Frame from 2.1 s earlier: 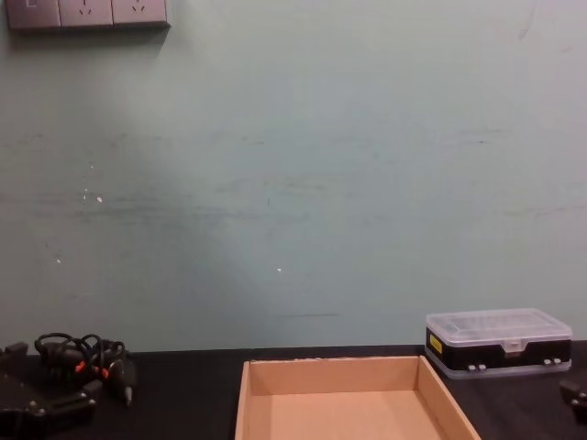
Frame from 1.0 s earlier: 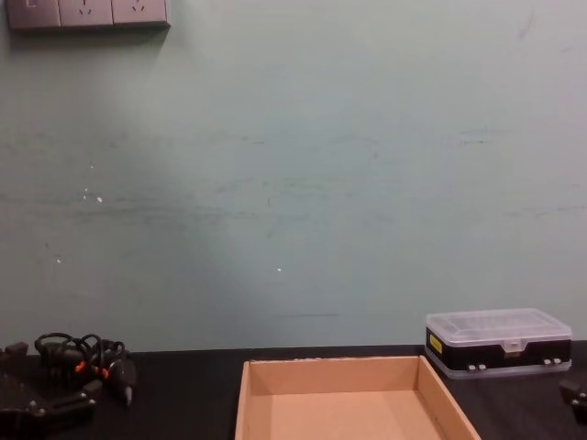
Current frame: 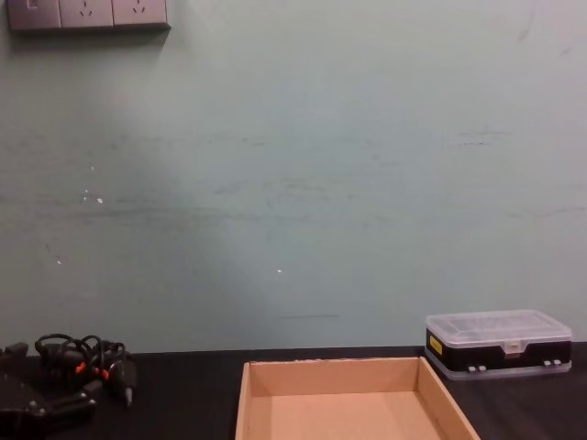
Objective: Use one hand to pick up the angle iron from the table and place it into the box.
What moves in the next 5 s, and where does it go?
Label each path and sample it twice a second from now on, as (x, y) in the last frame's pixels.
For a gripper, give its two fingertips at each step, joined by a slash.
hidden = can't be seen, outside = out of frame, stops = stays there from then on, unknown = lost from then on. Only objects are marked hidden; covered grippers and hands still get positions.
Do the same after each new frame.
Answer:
silver metal angle bracket: hidden hidden hidden hidden hidden hidden hidden hidden (452, 367) (412, 384) (389, 397)
robot's right gripper: outside outside outside outside outside outside outside (492, 387)/(527, 364) (422, 337)/(451, 321) (385, 363)/(411, 349) (379, 369)/(415, 350)

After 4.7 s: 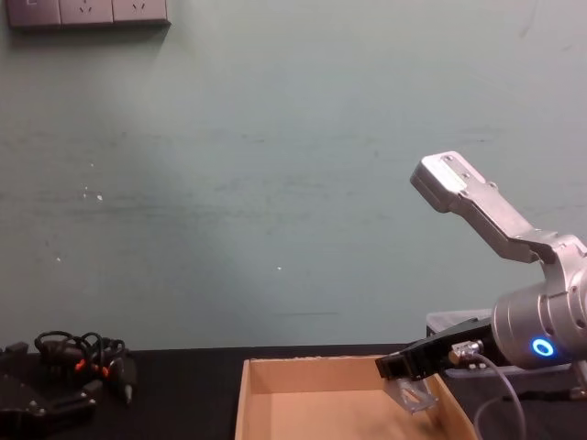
silver metal angle bracket: (410, 390) (374, 401) stops
robot's right gripper: (384, 367)/(410, 353) (375, 371)/(420, 347) (371, 373)/(426, 343) (366, 374)/(422, 341) (380, 406)/(447, 365) outside outside outside outside outside outside

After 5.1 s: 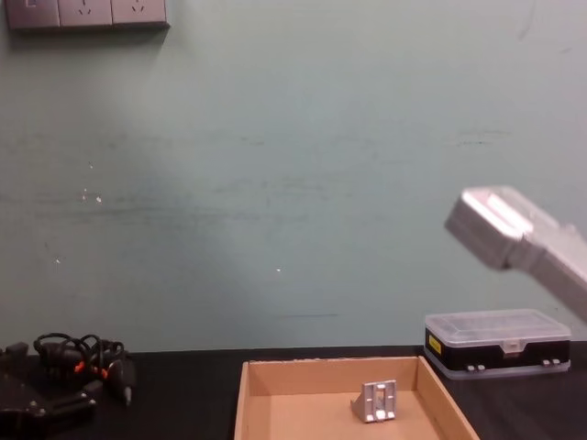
silver metal angle bracket: hidden hidden hidden (354, 398) (350, 402) (347, 407) (346, 425) stops
robot's right gripper: outside (397, 389)/(430, 373) (374, 375)/(403, 364) (343, 385)/(371, 374) (336, 394)/(364, 383) (338, 393)/(365, 382) (330, 397)/(373, 380) (321, 401)/(382, 375) (314, 401)/(376, 368) outside/(389, 399) outside

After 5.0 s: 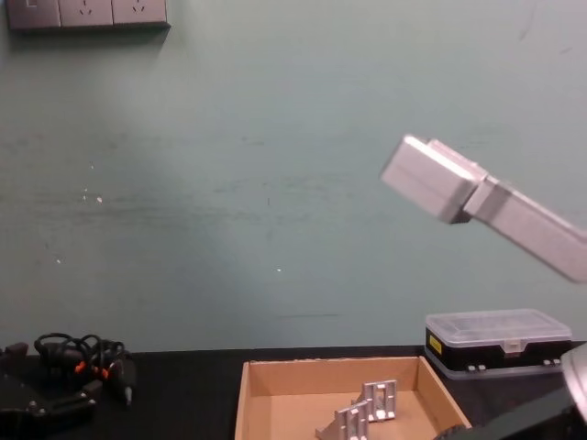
silver metal angle bracket: hidden hidden hidden hidden hidden hidden hidden hidden (406, 385) (430, 398) (420, 405)
robot's right gripper: outside outside outside outside outside outside outside (318, 404)/(323, 400) (413, 353)/(418, 350) (437, 372)/(442, 369) (428, 379)/(433, 376)

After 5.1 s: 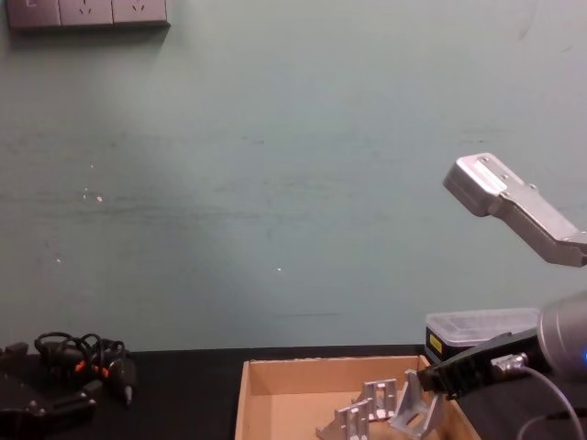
silver metal angle bracket: (418, 406) (414, 420) (416, 427) stops
robot's right gripper: (425, 380)/(430, 377) (418, 383)/(424, 380) (403, 391)/(433, 374) (392, 398)/(445, 367) (401, 353)/(461, 325) (483, 306)/(558, 290) (523, 341)/outside (515, 347)/outside stops

